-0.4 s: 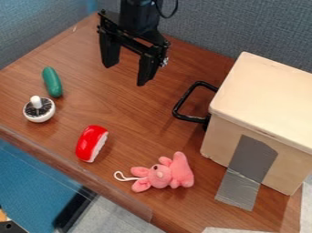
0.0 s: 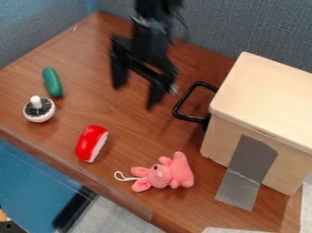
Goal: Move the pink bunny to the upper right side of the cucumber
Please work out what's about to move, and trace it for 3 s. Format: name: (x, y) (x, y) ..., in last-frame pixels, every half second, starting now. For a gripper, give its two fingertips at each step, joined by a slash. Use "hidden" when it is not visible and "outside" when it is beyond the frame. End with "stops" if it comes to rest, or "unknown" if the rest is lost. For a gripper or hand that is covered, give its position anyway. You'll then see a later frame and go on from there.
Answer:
pink plush bunny: (163, 174) (155, 172) (146, 170) (137, 152) (123, 73) (121, 49) (114, 61)
black robot gripper: (119, 88)/(149, 109) (125, 115)/(150, 134) (131, 143)/(150, 159) (134, 149)/(149, 163) (122, 71)/(138, 81) (117, 47)/(133, 55) (105, 57)/(127, 65)

